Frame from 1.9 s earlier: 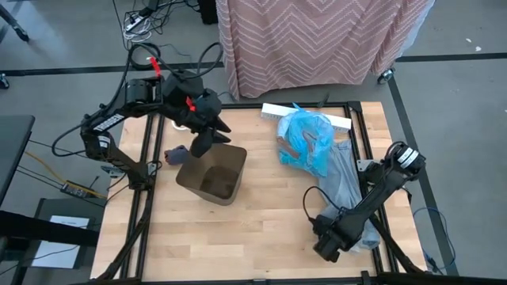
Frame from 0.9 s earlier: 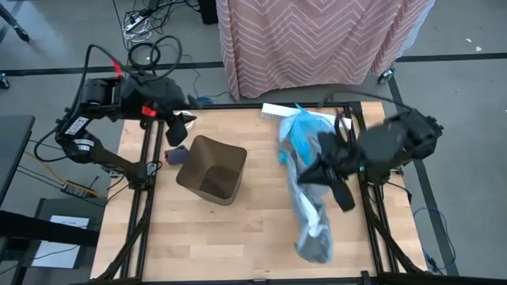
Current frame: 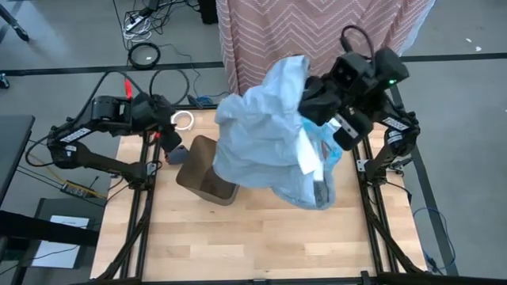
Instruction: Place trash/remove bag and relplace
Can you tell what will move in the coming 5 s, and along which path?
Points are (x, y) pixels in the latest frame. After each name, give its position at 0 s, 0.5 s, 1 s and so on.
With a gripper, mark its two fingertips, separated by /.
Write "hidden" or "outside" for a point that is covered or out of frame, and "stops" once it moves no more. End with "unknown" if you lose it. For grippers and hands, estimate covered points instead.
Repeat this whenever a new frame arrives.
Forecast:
pale grey-blue trash bag: (274, 136) (260, 155) (246, 174) (250, 175) (270, 168) (281, 168) (286, 169) (290, 170) (286, 168) (273, 169) (258, 167)
brown trash bin: (212, 169) (213, 169) (214, 169) (224, 170) (241, 171) (250, 171) stops
robot's left gripper: (171, 117)/(177, 125) (156, 130)/(163, 137) (171, 144)/(177, 150) (194, 149)/(200, 153) (208, 148)/(214, 152) (223, 137)/(228, 141) (232, 104)/(237, 109) (250, 155)/(252, 160) (245, 153)/(248, 157) (214, 118)/(217, 122) (219, 120)/(220, 126)
robot's right gripper: (293, 105)/(293, 105) (236, 153)/(236, 153) (228, 157)/(228, 157) (241, 142)/(241, 142) (267, 124)/(267, 124) (280, 138)/(280, 138) (283, 140)/(283, 140) (282, 139)/(282, 139) (270, 135)/(270, 135) (246, 151)/(246, 151) (228, 140)/(228, 140)

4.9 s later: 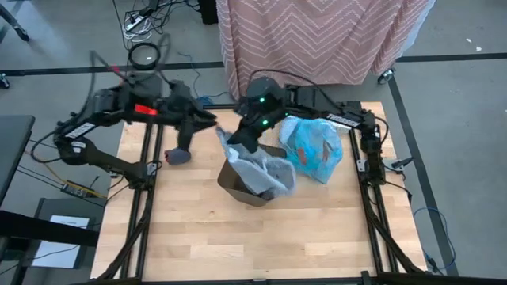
robot's left gripper: (216, 117)/(217, 123) (221, 117)/(223, 122) (225, 122)/(226, 129) (226, 125)/(226, 132) (238, 154)/(237, 160) (240, 154)/(240, 158) (246, 151)/(246, 155) (252, 148)/(252, 153) (232, 167)/(230, 171) (223, 162)/(218, 172) (231, 160)/(225, 174)
robot's right gripper: (229, 144)/(229, 144) (229, 125)/(229, 125) (229, 123)/(229, 119) (235, 130)/(236, 121) (253, 143)/(254, 135) (274, 148)/(272, 140) (274, 165)/(273, 156) (275, 165)/(275, 157) (273, 162)/(273, 162) stops

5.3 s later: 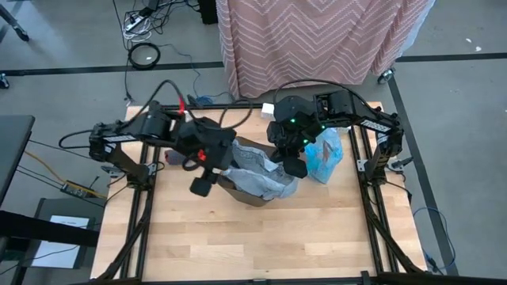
pale grey-blue trash bag: (259, 169) (252, 159) (254, 159) (258, 162) (263, 166) (260, 166) (254, 167) (249, 167) (246, 166) stops
brown trash bin: (253, 171) (253, 171) (252, 171) (252, 171) (251, 171) (248, 169) (245, 167) (242, 165) (238, 163) stops
robot's left gripper: (238, 168)/(232, 182) (234, 178)/(234, 179) (219, 164)/(219, 164) (223, 191)/(223, 192) (236, 203)/(236, 204) (254, 224)/(254, 224) (245, 211)/(245, 211) (232, 206)/(232, 207) (217, 189)/(217, 190) (220, 191)/(221, 193) (214, 193)/(216, 199)
robot's right gripper: (271, 162)/(271, 162) (274, 144)/(274, 144) (283, 120)/(283, 120) (287, 130)/(287, 130) (309, 135)/(309, 135) (307, 145)/(307, 145) (296, 139)/(296, 139) (284, 136)/(284, 136) (280, 144)/(281, 142) (279, 149)/(281, 142) (281, 145)/(283, 136)

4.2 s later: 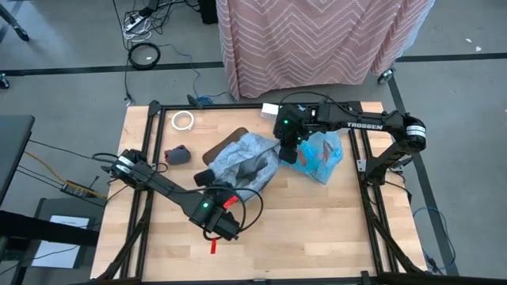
robot's left gripper: (221, 188)/(221, 189) (213, 193)/(214, 197) (218, 192)/(221, 197) (218, 196)/(222, 207) (219, 199)/(223, 218) (214, 205)/(221, 223) (220, 190)/(224, 203) (215, 182)/(219, 191) (217, 174)/(221, 183) stops
robot's right gripper: (279, 148)/(281, 142) (280, 149)/(281, 142) (279, 145)/(280, 136) (271, 151)/(270, 138) (265, 145)/(264, 130) (262, 156)/(259, 140) (261, 155)/(259, 140) (261, 153)/(259, 138) (262, 152)/(260, 138) (261, 156)/(259, 143) (258, 151)/(257, 146)

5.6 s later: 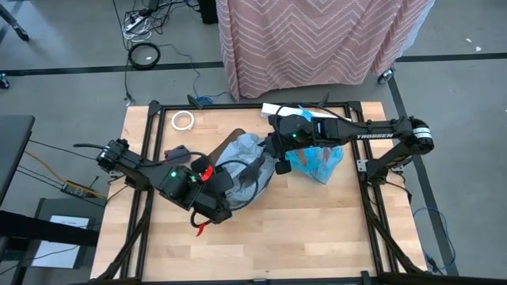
robot's left gripper: (225, 184)/(226, 187) (220, 184)/(221, 184) (219, 177)/(219, 178) (216, 183)/(217, 186) (219, 176)/(224, 184) (220, 172)/(225, 180) (221, 172)/(221, 172) (215, 159)/(215, 159) (200, 157)/(200, 157) (197, 158)/(197, 158) (205, 167)/(205, 167)
robot's right gripper: (258, 149)/(258, 147) (257, 148)/(257, 147) (252, 141)/(252, 141) (252, 141)/(252, 139) (252, 142)/(252, 138) (252, 142)/(251, 138) (249, 136)/(249, 134) (246, 134)/(246, 134) (244, 128)/(244, 128) (241, 126)/(241, 126) (245, 131)/(245, 131)

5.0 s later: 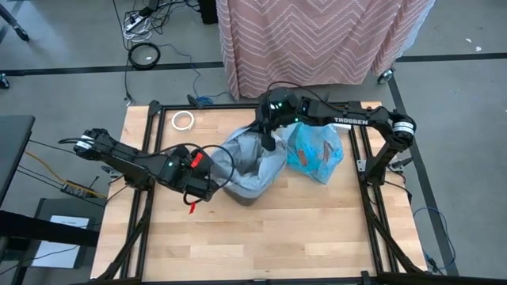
pale grey-blue trash bag: (248, 162) (248, 164) (247, 166) (248, 167) (250, 169) (250, 168) (253, 166) (255, 164) (257, 165) (260, 167) (262, 169)
brown trash bin: (246, 169) (247, 169) (247, 169) (248, 170) (250, 170) (252, 170) (255, 169) (256, 167) (257, 167) (260, 169) (261, 169)
robot's left gripper: (205, 167)/(205, 167) (205, 166)/(205, 166) (204, 164)/(204, 164) (201, 161)/(201, 161) (207, 168)/(207, 168) (220, 170)/(220, 170) (218, 168)/(218, 168) (221, 157)/(221, 157) (223, 163)/(224, 163) (226, 175)/(227, 178) (227, 173)/(231, 178)
robot's right gripper: (245, 131)/(245, 131) (246, 128)/(246, 128) (252, 134)/(252, 134) (250, 126)/(250, 126) (251, 140)/(251, 140) (260, 141)/(260, 141) (264, 145)/(264, 145) (255, 134)/(255, 134) (262, 138)/(261, 136) (265, 139)/(264, 131) (272, 138)/(268, 124)

